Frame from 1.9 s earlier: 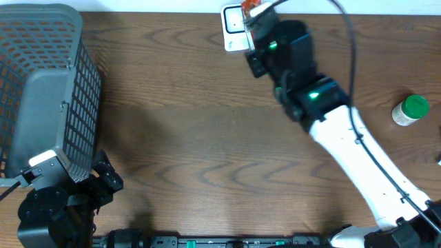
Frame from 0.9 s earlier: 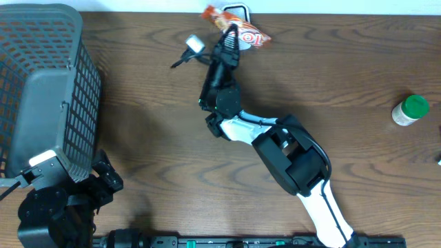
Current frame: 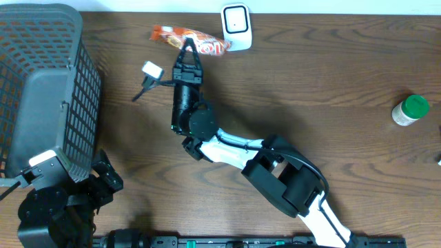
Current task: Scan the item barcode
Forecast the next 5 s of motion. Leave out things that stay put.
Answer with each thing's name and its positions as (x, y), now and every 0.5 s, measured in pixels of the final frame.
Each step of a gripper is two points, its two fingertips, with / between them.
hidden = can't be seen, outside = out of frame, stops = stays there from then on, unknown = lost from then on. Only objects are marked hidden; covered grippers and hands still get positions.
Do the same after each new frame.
red candy bar: (191, 41) (213, 60) (218, 94) (209, 123) (210, 127) (208, 131) (208, 131) (208, 131) (208, 131) (207, 136) (208, 140)
robot's right gripper: (195, 43)/(195, 43) (227, 67)/(227, 67) (218, 104)/(218, 104) (205, 124)/(205, 124) (224, 122)/(226, 121) (222, 110)/(241, 104) (196, 138)/(222, 125) (200, 136)/(218, 123) (193, 138)/(204, 129) (207, 134)/(207, 134) (210, 137)/(211, 137)

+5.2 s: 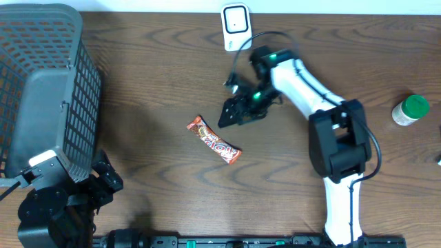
red candy bar: (214, 140) (214, 140) (214, 140) (212, 144) (209, 150) (203, 162) (203, 165) (215, 151) (227, 137) stops
robot's right gripper: (219, 127)/(235, 124) (205, 141)/(226, 126) (207, 148)/(223, 133) (207, 154)/(218, 146) (205, 160)/(219, 147) (211, 176)/(215, 172) (219, 171)/(219, 171) (263, 118)/(263, 118) (251, 127)/(251, 127) (231, 156)/(236, 150) (205, 173)/(221, 150)

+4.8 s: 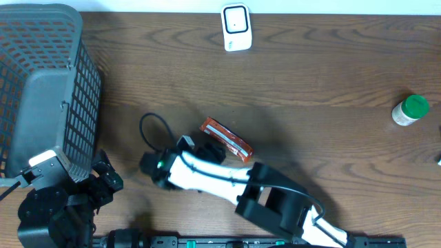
red candy bar: (227, 139) (226, 140) (224, 144) (222, 147) (220, 114) (216, 69) hidden (227, 17) (230, 25) hidden hidden
robot's right gripper: (209, 171)/(224, 152) (219, 142)/(235, 126) (224, 141)/(233, 134) (223, 147)/(223, 147) (219, 119)/(219, 119) (218, 65)/(218, 65) (228, 4)/(228, 4) (227, 4)/(227, 4) (228, 26)/(228, 26) (282, 42)/(282, 42) (365, 89)/(365, 89)

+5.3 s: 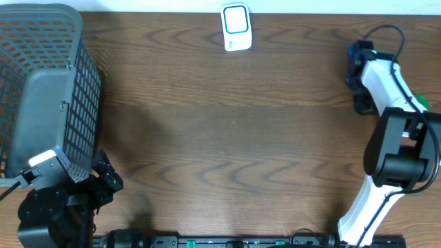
robot's right gripper: (390, 112)/(390, 112) (377, 105)/(417, 100) (318, 83)/(363, 72) (301, 103)/(344, 89) (315, 60)/(371, 39) (342, 118)/(399, 107) (351, 137)/(408, 133) (334, 131)/(381, 130) (319, 140)/(359, 137) stops

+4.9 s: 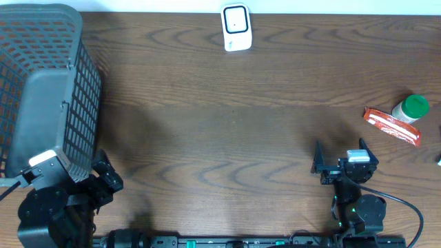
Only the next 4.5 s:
robot's left gripper: (58, 173)/(101, 152) (67, 142)/(105, 123) (93, 144)/(124, 130) (97, 150)/(128, 136) (95, 149)/(128, 137) (101, 146)/(137, 138) (113, 142)/(150, 140) stops

